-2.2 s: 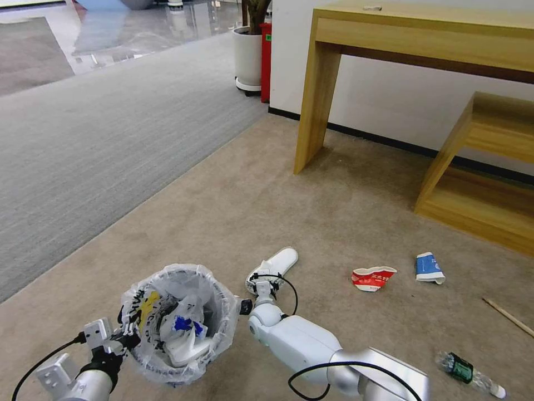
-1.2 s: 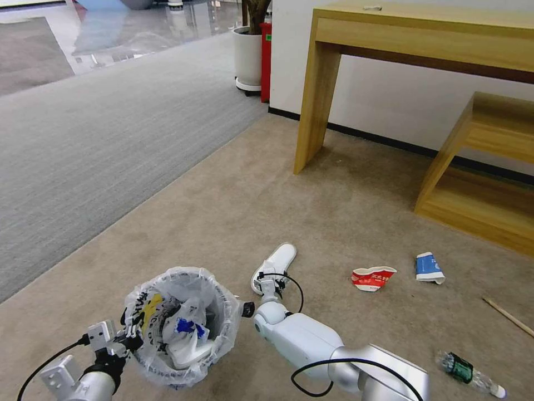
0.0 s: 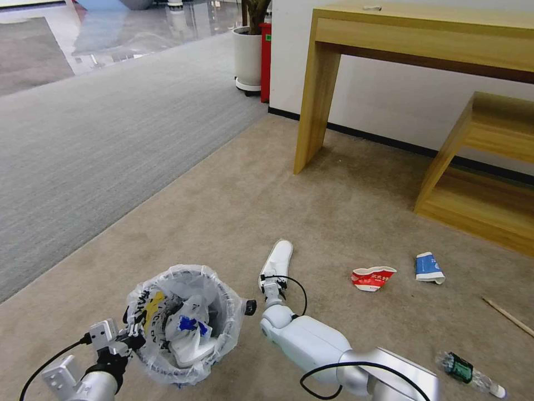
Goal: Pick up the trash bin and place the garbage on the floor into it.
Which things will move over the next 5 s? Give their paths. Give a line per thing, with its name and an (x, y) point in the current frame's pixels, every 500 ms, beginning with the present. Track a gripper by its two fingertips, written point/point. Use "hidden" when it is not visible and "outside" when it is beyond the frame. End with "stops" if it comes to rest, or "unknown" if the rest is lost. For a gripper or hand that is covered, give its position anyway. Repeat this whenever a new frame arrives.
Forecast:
trash bin with plastic liner: (186, 325) (186, 326) (185, 327) (184, 329) (181, 320) (176, 308) (171, 293) (174, 290) (177, 296) (179, 294) (180, 290)
white slipper: (276, 267) (278, 267) (279, 254) (285, 239) (293, 226) (295, 217) (295, 211) (285, 198) (249, 181) (184, 198) (125, 225)
robot's left gripper: (146, 314)/(146, 314) (146, 315)/(147, 315) (145, 317)/(146, 316) (146, 318)/(147, 318) (149, 313)/(150, 313) (137, 295)/(137, 295) (132, 282)/(133, 281) (136, 274)/(137, 274) (138, 281)/(139, 281) (143, 278)/(143, 277) (143, 274)/(143, 273)
robot's right gripper: (273, 272)/(272, 273) (281, 274)/(281, 274) (279, 263)/(279, 263) (289, 247)/(289, 247) (300, 226)/(299, 226) (302, 226)/(302, 226) (303, 221)/(303, 221) (297, 209)/(297, 209) (263, 193)/(263, 193) (201, 207)/(201, 207) (157, 241)/(157, 241)

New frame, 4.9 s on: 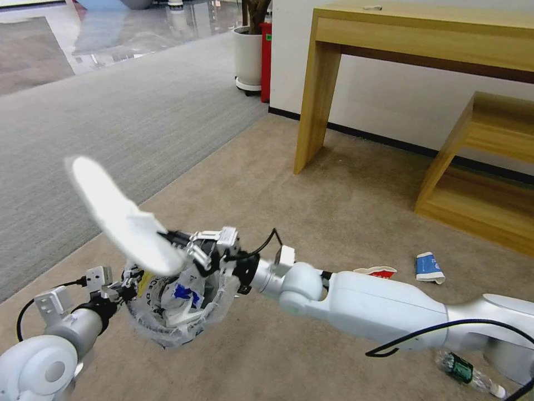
white slipper: (127, 219) (116, 248) (127, 250) (138, 251) (149, 252) (152, 256) (156, 260) (168, 267) (168, 268) (168, 273) (168, 278)
robot's right gripper: (162, 233)/(162, 233) (151, 259)/(151, 259) (166, 262)/(166, 262) (175, 261)/(175, 262) (178, 262)/(178, 262) (179, 264)/(178, 265) (180, 258)/(175, 270) (185, 250)/(172, 280) (180, 238)/(167, 263) (204, 191)/(183, 217) (257, 162)/(228, 179)

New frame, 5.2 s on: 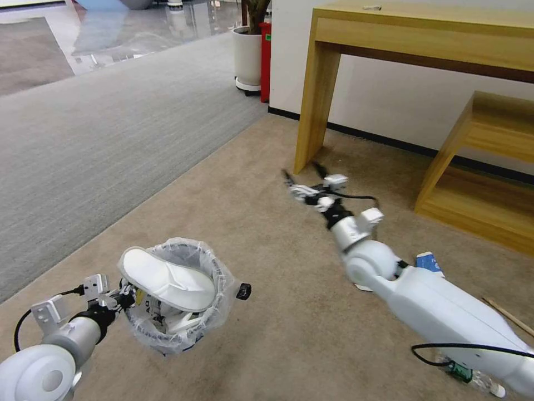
plastic bottle with green label: (469, 373) (469, 373) (437, 348) (405, 323) (372, 302) (365, 298) (365, 298) (365, 298) (367, 304) (370, 313) (373, 322)
crushed red paper cup: (373, 278) (373, 278) (343, 269) (312, 260) (282, 255) (275, 254) (275, 254) (275, 254) (276, 258) (276, 265) (276, 272)
robot's right gripper: (296, 161)/(266, 171) (394, 188)/(358, 191) (407, 201)/(370, 205) (400, 199)/(364, 204) (397, 199)/(361, 204) (400, 199)/(364, 204) (410, 201)/(372, 207) (417, 212)/(378, 218) (410, 212)/(373, 218) (404, 210)/(368, 217) (404, 212)/(368, 219)

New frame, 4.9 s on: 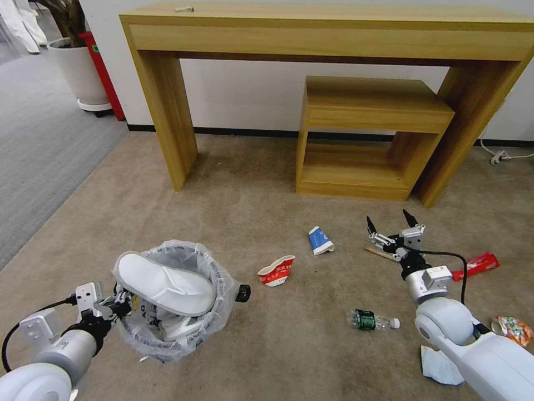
white slipper: (164, 284) (166, 287) (164, 284) (164, 283) (164, 283) (163, 282) (163, 283) (167, 284) (173, 284) stops
plastic bottle with green label: (373, 321) (373, 322) (373, 322) (373, 322) (373, 322) (373, 322) (370, 321) (352, 281) (306, 252) (244, 249) (184, 274)
robot's left gripper: (136, 286)/(137, 286) (138, 289)/(139, 289) (137, 287)/(138, 287) (140, 286)/(141, 286) (137, 285)/(137, 285) (136, 285)/(137, 285) (136, 286)/(136, 286) (139, 288)/(139, 288) (146, 285)/(146, 284) (151, 283)/(151, 283) (144, 283)/(144, 283)
robot's right gripper: (404, 212)/(368, 218) (402, 215)/(368, 229) (411, 257)/(391, 286) (419, 298)/(406, 328) (393, 306)/(381, 335) (380, 313)/(371, 336) (373, 318)/(368, 329) (356, 285)/(355, 287) (313, 239)/(312, 242) (242, 245)/(241, 248) (183, 282)/(182, 286)

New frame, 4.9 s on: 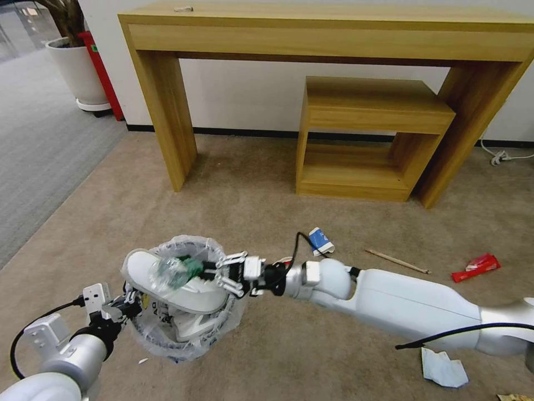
trash bin with plastic liner: (185, 298) (184, 297) (183, 296) (183, 297) (183, 298) (186, 302) (186, 307) (185, 309) (186, 310) stops
white slipper: (174, 282) (176, 283) (179, 283) (179, 284) (179, 285) (181, 288) (183, 292) (181, 295) (182, 296) stops
plastic bottle with green label: (184, 272) (183, 286) (181, 301) (183, 311) (187, 318) (189, 323) (190, 326) (189, 327) (190, 328) stops
robot's left gripper: (146, 284)/(146, 283) (144, 282)/(144, 281) (143, 281)/(144, 281) (143, 282)/(144, 282) (143, 285)/(143, 284) (145, 288)/(146, 288) (146, 292)/(146, 292) (145, 296)/(146, 296) (147, 296)/(147, 296) (151, 296)/(151, 296) (152, 296)/(153, 296)
robot's right gripper: (187, 273)/(187, 276) (181, 294)/(180, 298) (186, 284)/(184, 320) (194, 276)/(193, 328) (230, 204)/(210, 238) (299, 222)/(271, 226) (305, 256)/(277, 250) (288, 273)/(264, 262) (289, 275)/(267, 266) (285, 273)/(274, 269) (283, 271)/(283, 271)

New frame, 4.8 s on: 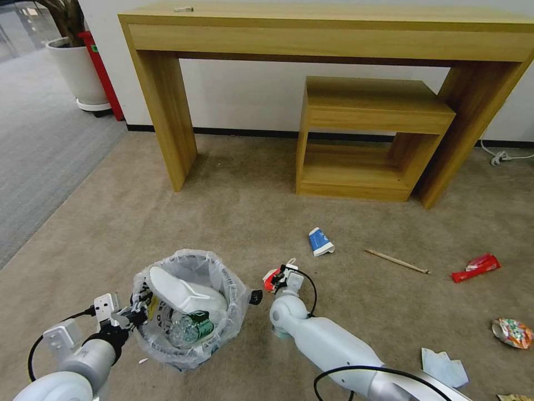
trash bin with plastic liner: (191, 310) (189, 310) (189, 307) (187, 305) stops
white slipper: (187, 296) (185, 297) (184, 294) (182, 292) stops
plastic bottle with green label: (194, 328) (193, 328) (192, 327) (190, 324) (189, 321) (187, 318) stops
crushed red paper cup: (278, 277) (282, 258) (248, 211) (234, 234) (221, 256) (207, 278) (206, 280) (205, 282) stops
robot's left gripper: (152, 296)/(152, 296) (151, 298)/(151, 297) (149, 295)/(149, 294) (145, 291)/(146, 291) stops
robot's right gripper: (284, 272)/(281, 271) (287, 256)/(287, 256) (255, 207)/(255, 207) (208, 218)/(208, 218) (208, 250)/(208, 250) (211, 270)/(211, 271) (216, 274)/(211, 278) (217, 267)/(194, 286) (227, 236)/(193, 258) (300, 177)/(267, 180) (362, 184)/(330, 182)

